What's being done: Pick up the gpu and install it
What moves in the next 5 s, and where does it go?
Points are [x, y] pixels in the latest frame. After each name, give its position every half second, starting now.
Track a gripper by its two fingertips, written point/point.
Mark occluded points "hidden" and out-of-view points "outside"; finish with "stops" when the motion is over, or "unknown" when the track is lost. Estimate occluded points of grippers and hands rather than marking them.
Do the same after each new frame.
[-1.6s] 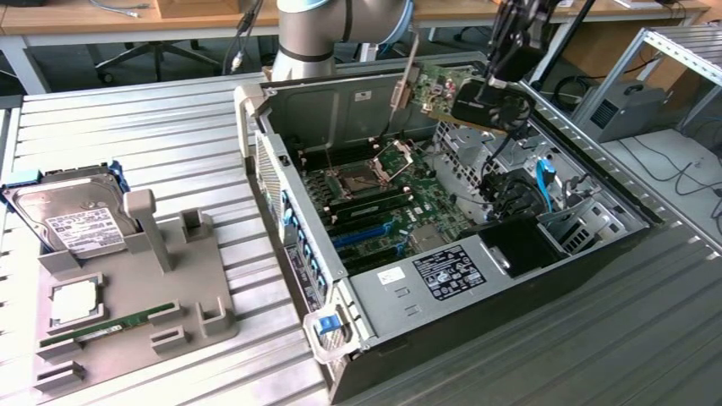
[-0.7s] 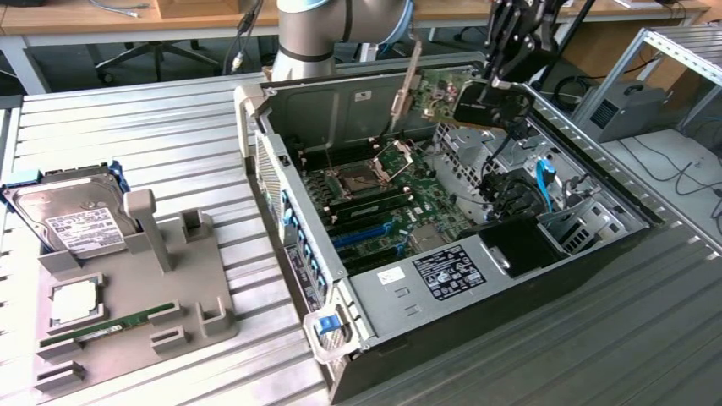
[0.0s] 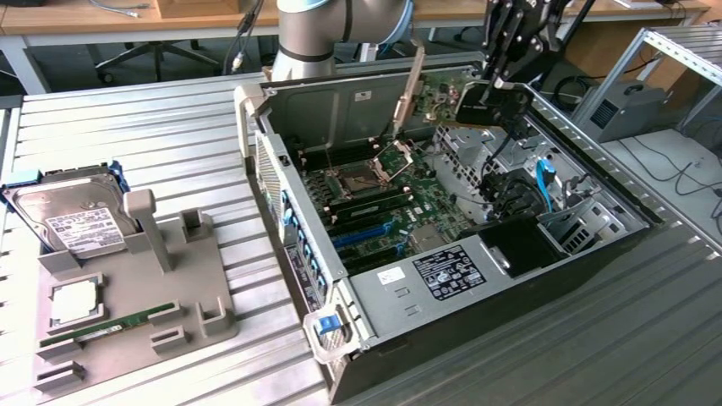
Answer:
green graphics card with black fan: [468, 99] [468, 101] [468, 102] [468, 102] [467, 102] [466, 103] [463, 104] [461, 105] stops

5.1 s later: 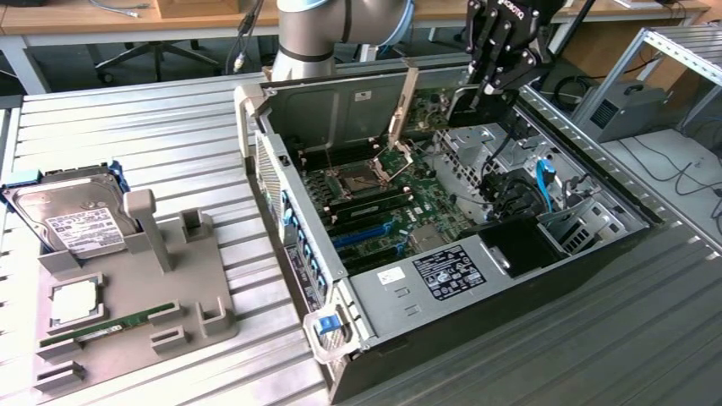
green graphics card with black fan: [455, 107] [451, 108] [447, 109] [442, 110] [436, 111] [431, 113] [424, 115] [419, 117] [416, 120] stops
gripper: [473, 92]/[480, 101] [469, 92]/[476, 101] [466, 93]/[472, 102] [461, 94]/[468, 103] [455, 95]/[461, 104] [447, 96]/[454, 106] [442, 98]/[448, 107] [436, 101]/[442, 110] [435, 104]/[440, 114] stops

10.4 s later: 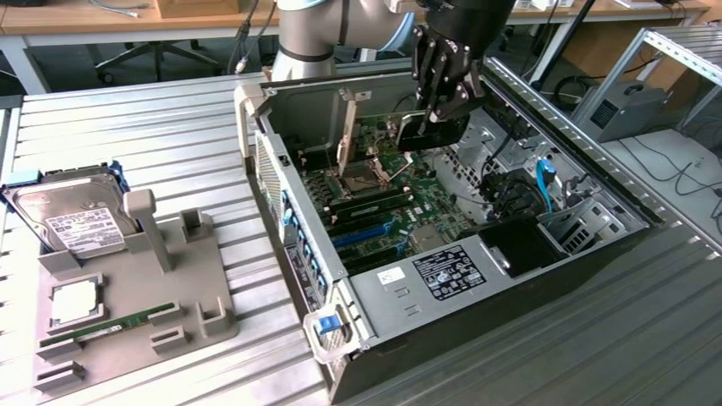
green graphics card with black fan: [404, 134] [403, 137] [402, 139] [401, 142] [400, 144] [400, 148] [399, 151] [398, 155] stops
gripper: [422, 118]/[428, 127] [420, 123]/[425, 133] [420, 125]/[426, 134] [420, 125]/[426, 135] [419, 128]/[425, 137] [418, 131]/[423, 141] [417, 134]/[422, 143] [416, 137]/[421, 146] stops

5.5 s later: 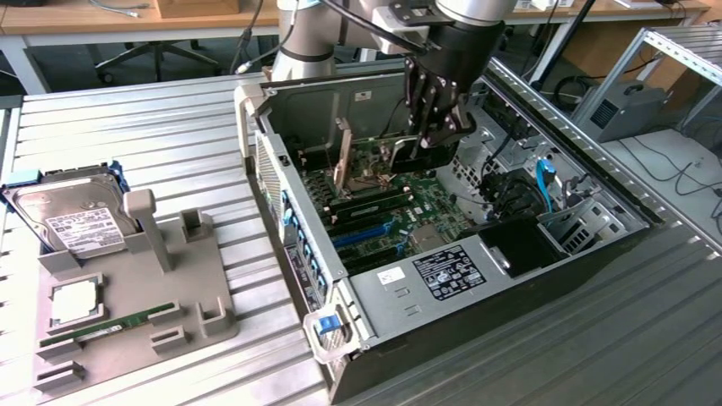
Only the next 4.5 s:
green graphics card with black fan: [397, 158] [396, 159] [396, 161] [395, 163] [394, 164] [393, 166] [392, 169] [391, 172] stops
gripper: [414, 142]/[420, 151] [414, 143]/[419, 153] [413, 145]/[418, 154] [413, 147]/[418, 156] [412, 148]/[417, 157] [412, 148]/[417, 158] [411, 152]/[416, 161] [410, 156]/[414, 165] [408, 160]/[413, 170] [408, 162]/[412, 172]

